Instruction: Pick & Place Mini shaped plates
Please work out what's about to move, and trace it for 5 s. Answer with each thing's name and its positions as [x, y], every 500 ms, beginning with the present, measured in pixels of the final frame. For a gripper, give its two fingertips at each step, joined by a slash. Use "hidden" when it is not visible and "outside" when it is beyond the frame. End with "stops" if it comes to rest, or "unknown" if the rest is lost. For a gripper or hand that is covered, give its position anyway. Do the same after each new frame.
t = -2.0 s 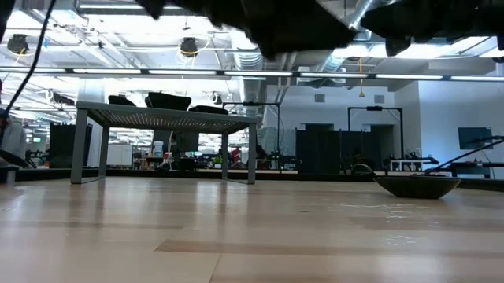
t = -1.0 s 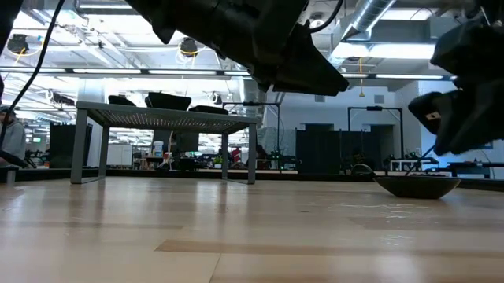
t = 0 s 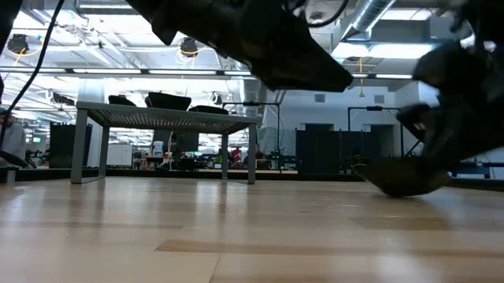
small dark shaped plate: [402, 177] [346, 176] [311, 167] [294, 170] [282, 105] [258, 19] [209, 62] [204, 95] hidden hidden hidden
robot's left gripper: [342, 87]/[347, 81] [332, 112]/[336, 106] [285, 169]/[285, 170] [285, 169]/[285, 169] [282, 148]/[282, 148] outside [209, 75]/[209, 75] [211, 79]/[211, 79] [206, 97]/[209, 98] [232, 65]/[238, 65] outside
robot's right gripper: [424, 174]/[422, 174] [364, 168]/[364, 168] [323, 161]/[323, 161] [316, 160]/[311, 158] [302, 93]/[291, 93] outside/[366, 1] [365, 9]/[361, 11] [359, 21]/[356, 22] [359, 18]/[356, 20] [359, 18]/[356, 21] outside

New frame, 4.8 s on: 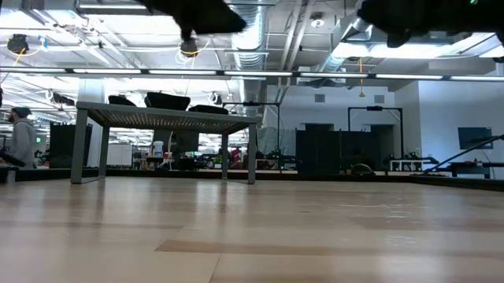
robot's left gripper: [244, 34]/[247, 30] [157, 2]/[157, 1] [123, 17]/[123, 17] [131, 52]/[131, 51] [134, 73]/[134, 72] [134, 77]/[134, 77] stops
robot's right gripper: [362, 7]/[358, 14] [406, 14]/[402, 18] [408, 54]/[408, 54] [403, 79]/[403, 79] stops

